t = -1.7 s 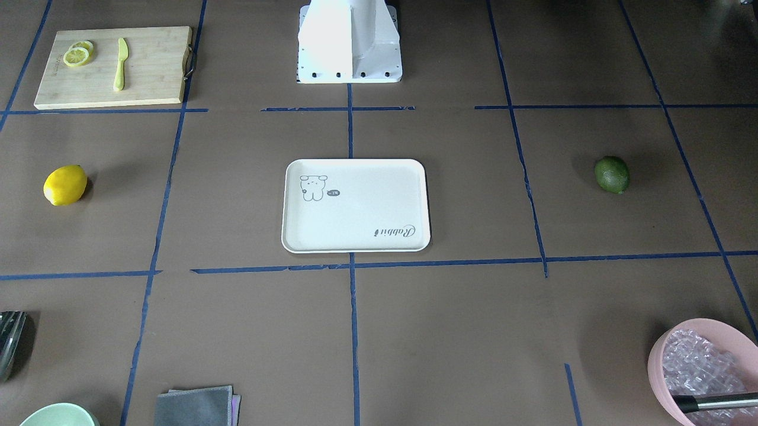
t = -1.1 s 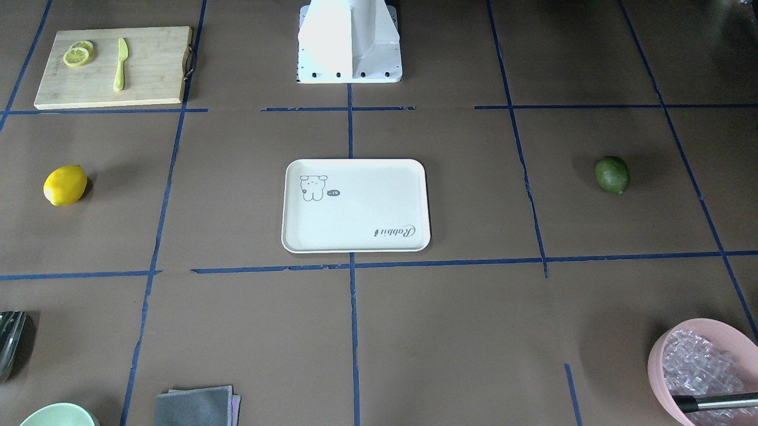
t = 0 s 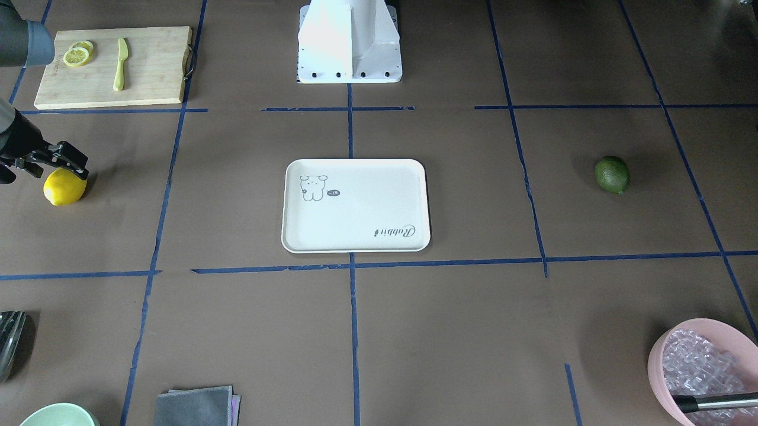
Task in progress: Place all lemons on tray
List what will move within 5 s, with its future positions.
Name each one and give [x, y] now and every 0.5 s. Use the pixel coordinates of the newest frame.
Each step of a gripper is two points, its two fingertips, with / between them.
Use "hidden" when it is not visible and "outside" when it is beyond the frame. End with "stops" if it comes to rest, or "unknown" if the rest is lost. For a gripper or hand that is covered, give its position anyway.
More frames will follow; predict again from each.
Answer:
yellow lemon: [65, 186] [74, 186] [83, 187] [92, 187] [190, 189] [298, 192] [315, 198] [321, 198] [326, 198] stops
robot's left gripper: outside/[756, 132] outside/[756, 132] outside/[757, 132] outside/[757, 131] outside outside outside/[757, 130] outside/[741, 133] [716, 145]/[676, 139] [669, 149]/[630, 149] [644, 159]/[605, 159]
robot's right gripper: [85, 177]/[43, 175] [91, 182]/[48, 180] [85, 187]/[47, 184] [107, 188]/[76, 186] [228, 177]/[201, 177] [321, 192]/[294, 188] [335, 200]/[308, 195] [338, 197]/[306, 192] [301, 177]/[264, 170] [172, 169]/[135, 164] [140, 170]/[102, 168]

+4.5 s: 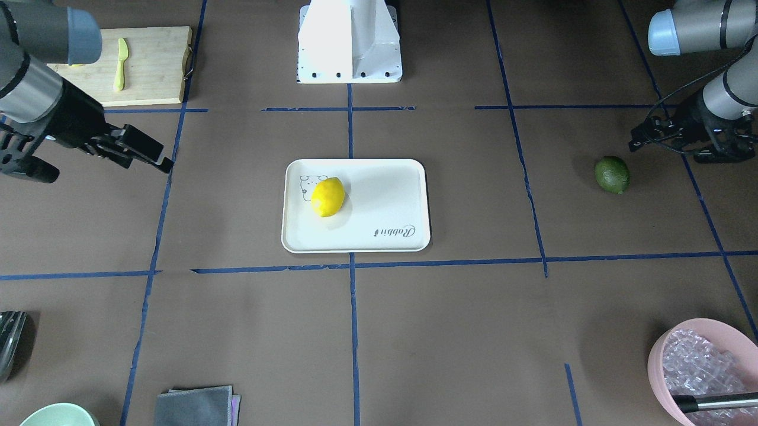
green lemon: [611, 174] [611, 174] [611, 174] [596, 173] [564, 170] [515, 173] [451, 180] [386, 187] stops
robot's left gripper: [670, 149]/[631, 149] [644, 159]/[606, 159] [634, 171]/[596, 171] [624, 174]/[590, 173] [595, 169]/[568, 167] [487, 172]/[459, 171] [416, 187]/[388, 187] [397, 187]/[369, 186] [396, 189]/[366, 188] [417, 187]/[377, 186] [521, 177]/[483, 175]
robot's right gripper: [174, 169]/[137, 164] [140, 170]/[102, 168] [139, 169]/[101, 167] [137, 171]/[100, 168] [137, 171]/[100, 168] [137, 171]/[99, 168] [138, 169]/[100, 167] [138, 168]/[100, 166] [139, 167]/[101, 165] [132, 167]/[94, 165] [51, 178]/[12, 177]

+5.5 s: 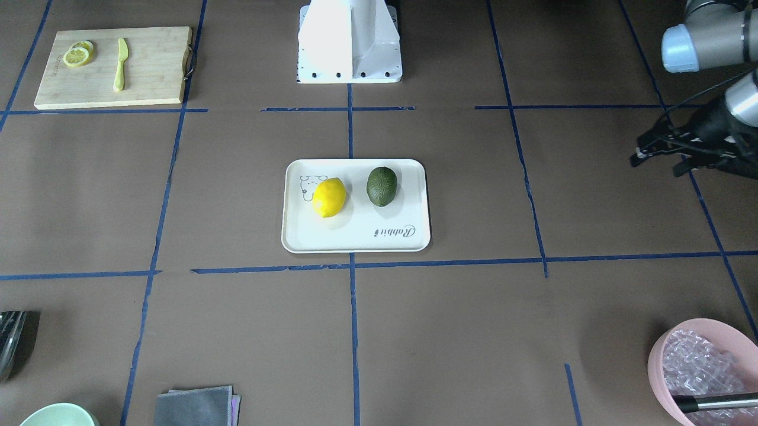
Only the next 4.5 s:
robot's left gripper: [675, 174]/[636, 165] outside outside outside outside outside stops

